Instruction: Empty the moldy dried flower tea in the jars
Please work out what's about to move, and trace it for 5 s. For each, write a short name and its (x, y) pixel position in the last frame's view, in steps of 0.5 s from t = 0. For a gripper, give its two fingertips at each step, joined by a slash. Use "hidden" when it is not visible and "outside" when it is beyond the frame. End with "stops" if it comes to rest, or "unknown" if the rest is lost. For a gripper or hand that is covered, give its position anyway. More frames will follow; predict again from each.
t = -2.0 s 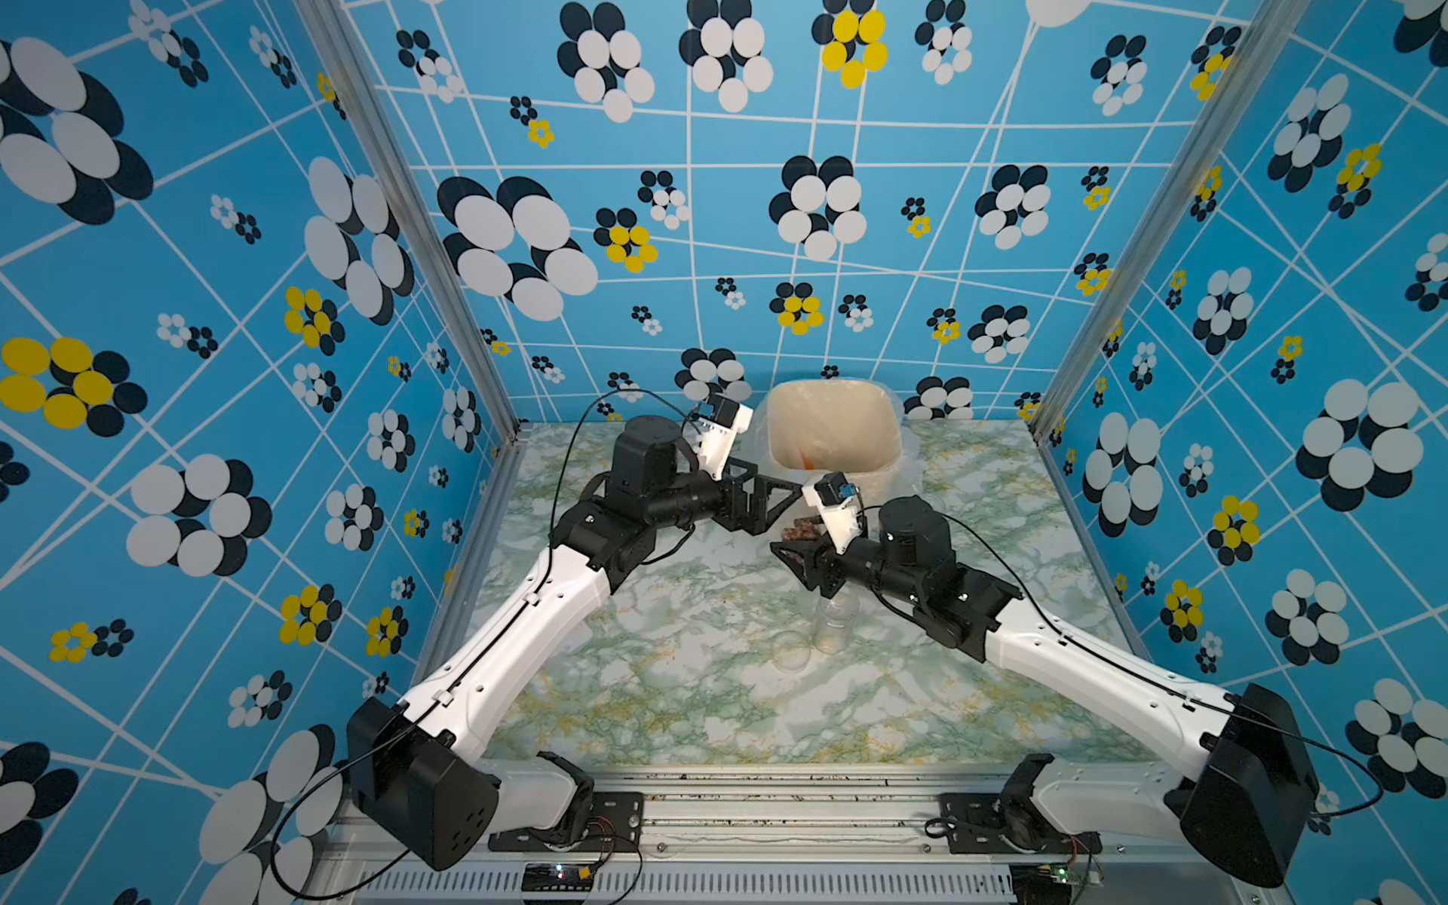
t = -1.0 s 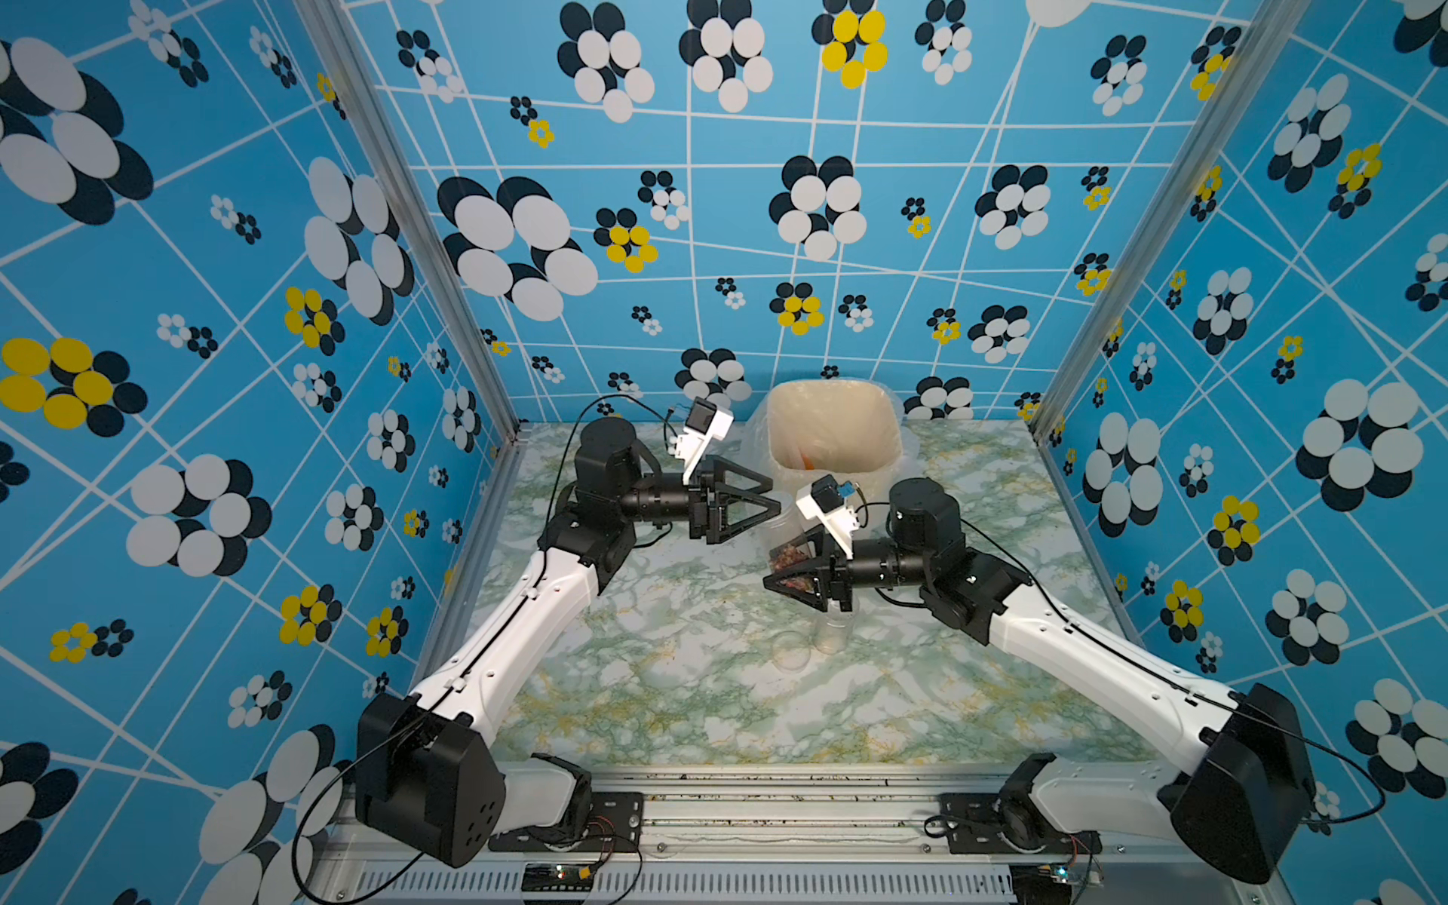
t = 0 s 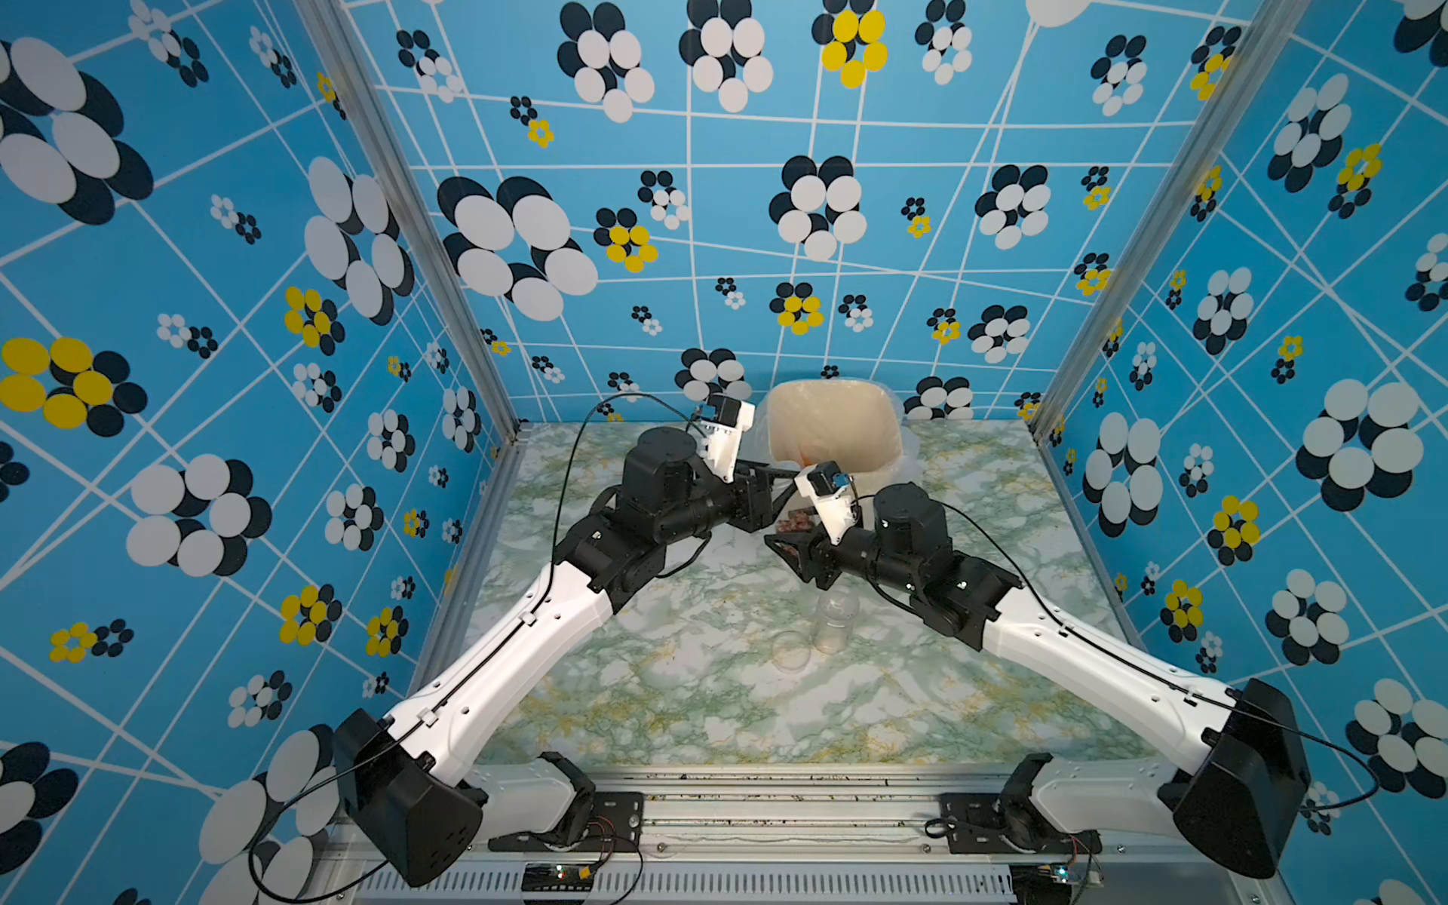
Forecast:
robot's left gripper: (773, 469)/(800, 477) (766, 468)/(805, 483) (768, 472)/(792, 502) (778, 480)/(789, 505) (782, 494)/(792, 512) (780, 486)/(794, 507) (784, 485)/(797, 498) (772, 472)/(800, 476) (767, 472)/(810, 488) (754, 466)/(779, 494) (768, 484)/(779, 508)
robot's right gripper: (767, 538)/(789, 516) (768, 538)/(790, 516) (769, 558)/(781, 534) (763, 577)/(769, 553) (762, 576)/(767, 552) (762, 575)/(767, 552) (763, 570)/(771, 547) (765, 548)/(783, 526) (769, 543)/(786, 520) (769, 559)/(779, 536) (761, 578)/(765, 555)

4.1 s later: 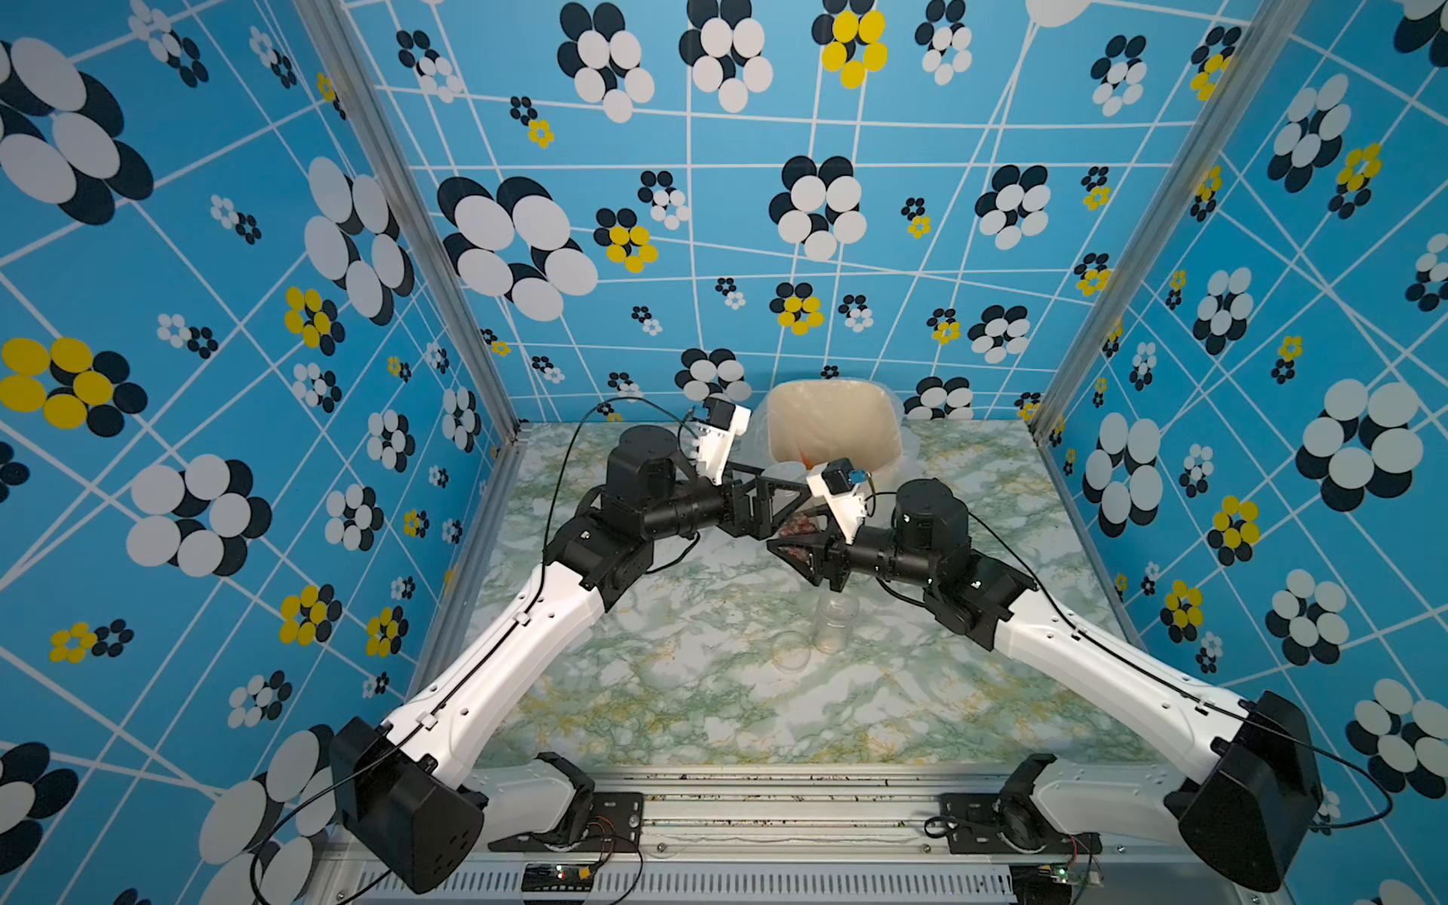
clear jar of dried flower tea: (794, 511) (789, 520) (784, 529) (781, 534) (781, 530) (784, 522) (788, 518) (789, 517) (784, 522) (778, 531) (776, 534)
robot's left gripper: (768, 473)/(809, 490) (759, 473)/(778, 502) (768, 484)/(779, 508) (766, 481)/(779, 502) (768, 482)/(779, 497) (771, 478)/(786, 491) (760, 474)/(787, 477) (767, 471)/(794, 477) (750, 465)/(780, 483) (766, 485)/(775, 508) (769, 483)/(775, 501)
robot's right gripper: (769, 544)/(785, 521) (767, 567)/(775, 543) (761, 577)/(764, 555) (760, 577)/(763, 555) (760, 576)/(764, 554) (761, 568)/(769, 548) (764, 553)/(782, 532) (765, 552)/(782, 529) (762, 563)/(774, 539) (759, 577)/(761, 553) (757, 579)/(759, 557)

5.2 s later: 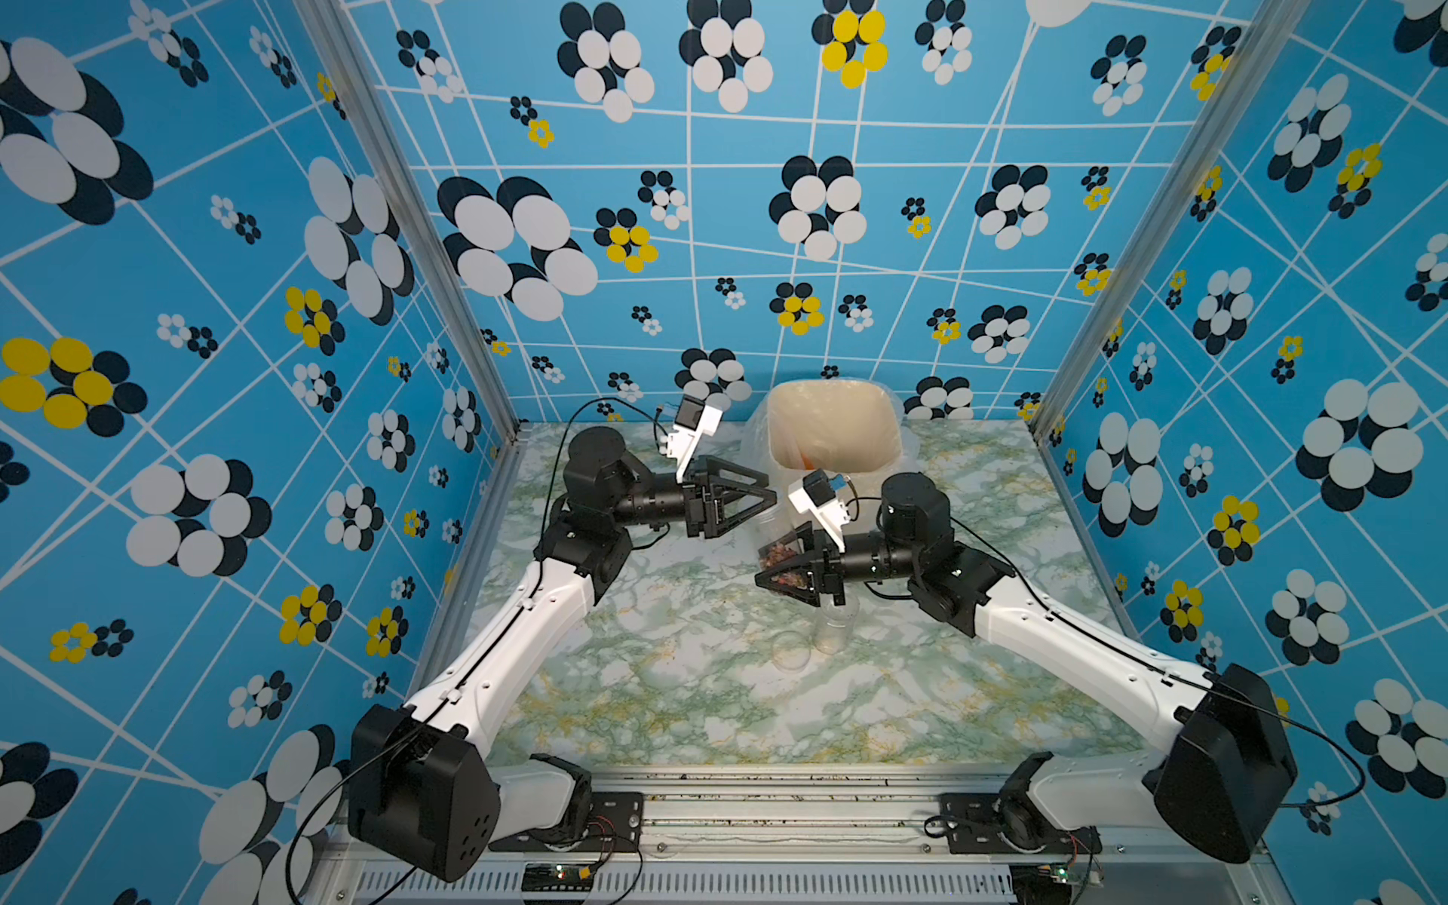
robot's left gripper: (768, 482)/(776, 500) (769, 481)/(777, 500) (772, 484)/(781, 502) (773, 482)/(786, 492) (758, 471)/(784, 471) (751, 472)/(777, 468) (738, 458)/(772, 476) (759, 483)/(766, 521) (760, 490)/(766, 523) (761, 495)/(768, 515) (750, 469)/(777, 473)
robot's right gripper: (756, 580)/(758, 557) (756, 580)/(759, 558) (756, 581)/(759, 560) (758, 573)/(766, 553) (758, 556)/(775, 532) (757, 554)/(775, 529) (759, 562)/(771, 537) (767, 587)/(766, 561) (765, 586)/(763, 560) (765, 584)/(765, 559) (764, 544)/(785, 517)

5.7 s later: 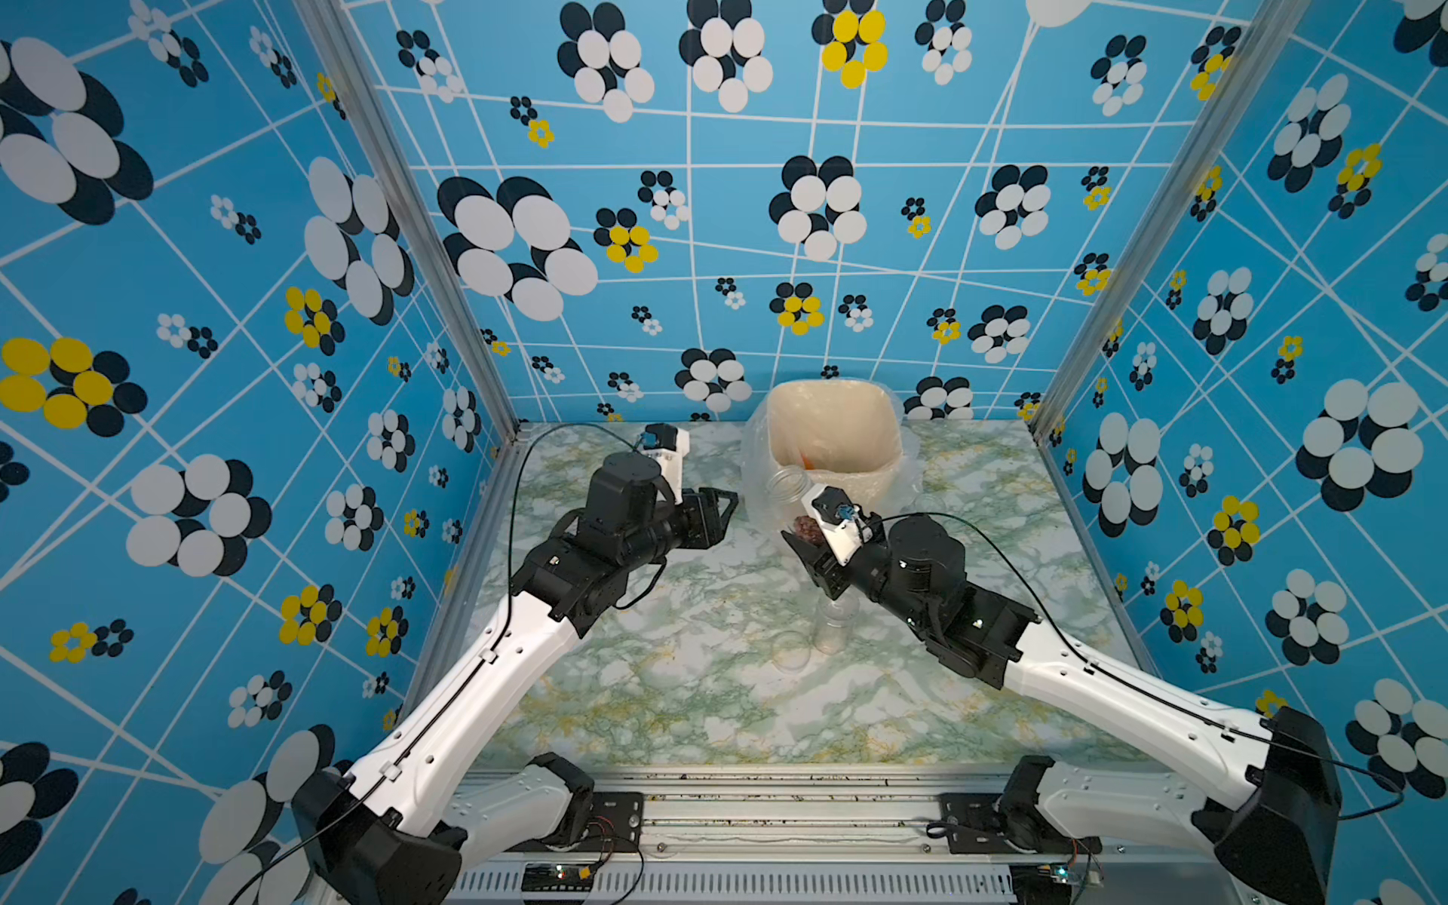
clear jar of dried flower tea: (799, 507) (804, 505) (814, 502) (828, 492) (842, 476) (857, 449) stops
robot's left gripper: (708, 497)/(737, 497) (693, 593)/(721, 595) (706, 624)/(732, 626) (701, 642)/(736, 647) (696, 628)/(743, 634) (698, 618)/(750, 627) (705, 610)/(756, 620) stops
robot's right gripper: (784, 533)/(811, 506) (788, 538)/(814, 510) (797, 536)/(822, 509) (811, 527)/(838, 502) (831, 502)/(860, 476) (847, 455)/(875, 427) (877, 439)/(897, 408) (897, 440)/(909, 407) (900, 441)/(903, 408) (902, 427)/(897, 394) (905, 430)/(893, 398)

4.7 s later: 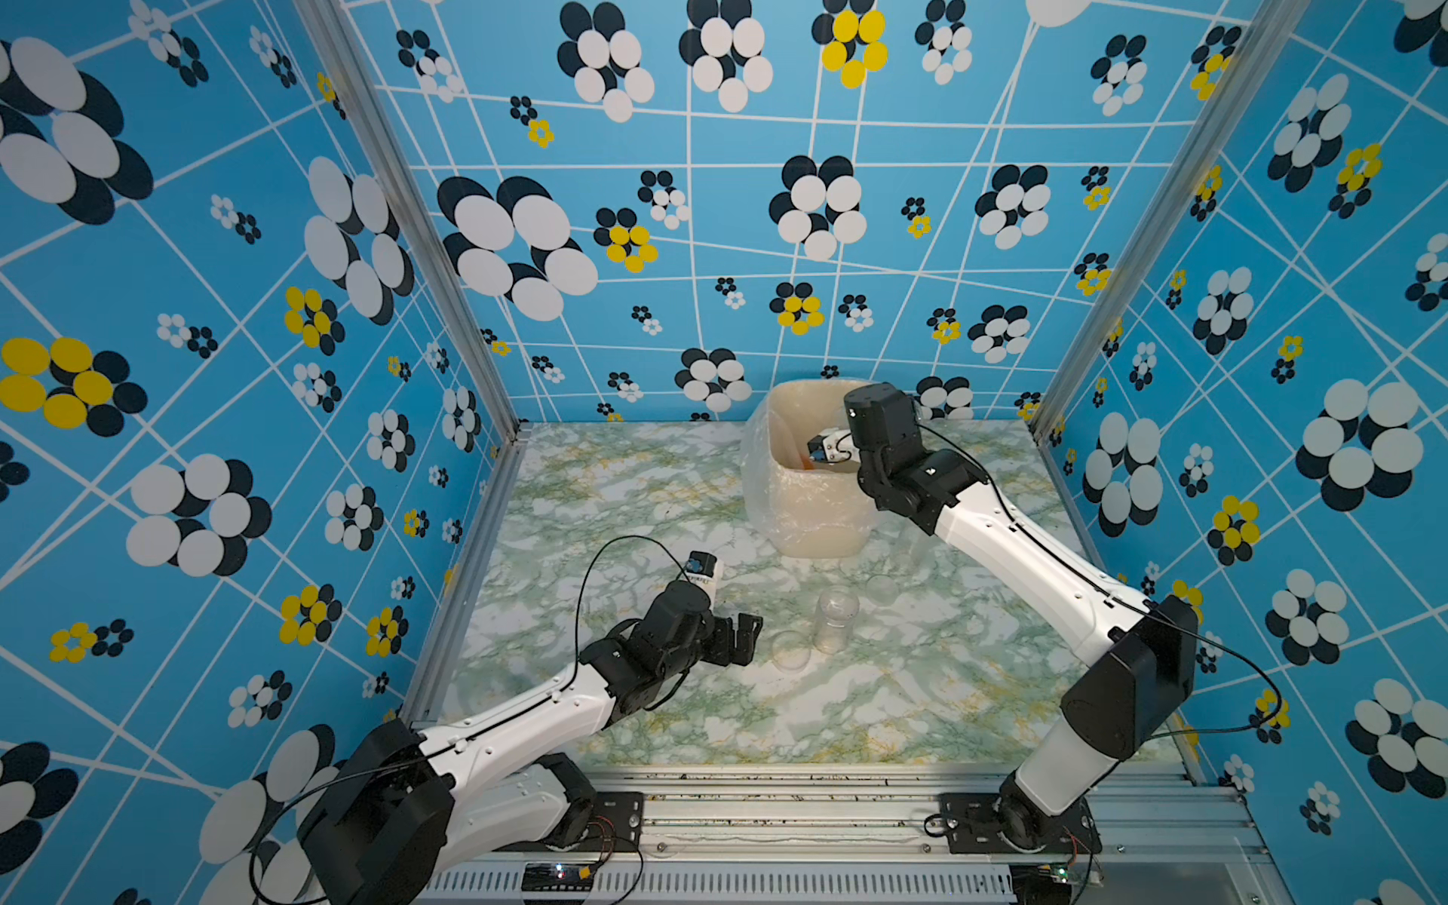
clear jar of dried flower tea: (862, 443) (860, 443) (860, 437) (859, 433) (862, 432) (872, 431) (889, 426) (872, 443) (857, 461) (849, 477) (845, 482)
robot's left gripper: (711, 609)/(761, 618) (711, 608)/(761, 617) (712, 603)/(761, 611) (710, 606)/(758, 613) (711, 603)/(758, 609) (708, 588)/(753, 590) (724, 502)/(759, 502) (755, 432)/(783, 432) (810, 432)/(837, 436) (808, 455)/(835, 458) (806, 447)/(830, 449)
robot's right gripper: (903, 428)/(896, 395) (906, 429)/(891, 398) (911, 423)/(894, 392) (911, 427)/(892, 397) (903, 434)/(883, 405) (904, 438)/(892, 406) (903, 429)/(913, 395) (870, 453)/(891, 422) (839, 485)/(858, 456) (835, 499)/(851, 468) (832, 505)/(846, 472)

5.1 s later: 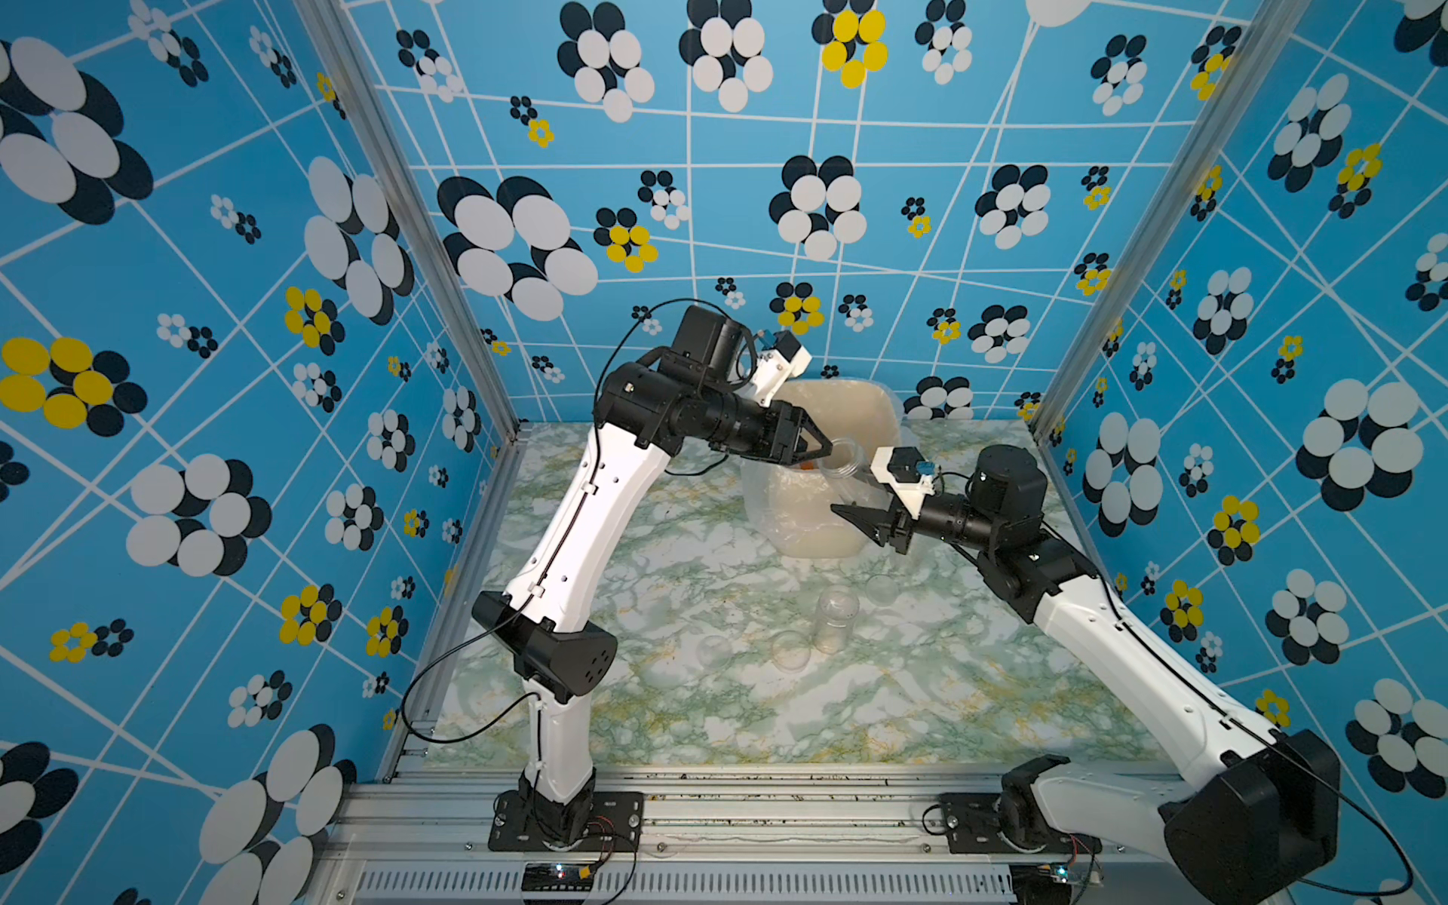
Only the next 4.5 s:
clear jar of dried flower tea: (844, 482) (842, 482) (839, 479) (840, 463) (841, 434) (842, 405) (844, 397) (846, 392) (846, 404) (849, 412)
robot's left gripper: (808, 445)/(830, 448) (822, 453)/(833, 455) (822, 458)/(826, 459) (826, 445)/(829, 446) (818, 420)/(820, 420) (806, 399)/(809, 398) (811, 388)/(813, 387) (815, 393)/(817, 392) (818, 403)/(820, 402) (772, 410)/(800, 402)
robot's right gripper: (832, 506)/(846, 472) (830, 508)/(844, 475) (830, 510)/(844, 477) (834, 507)/(867, 452) (865, 502)/(913, 465) (910, 421)/(909, 450) (907, 392)/(889, 432) (892, 366)/(873, 401) (882, 370)/(867, 395) (883, 373)/(873, 396)

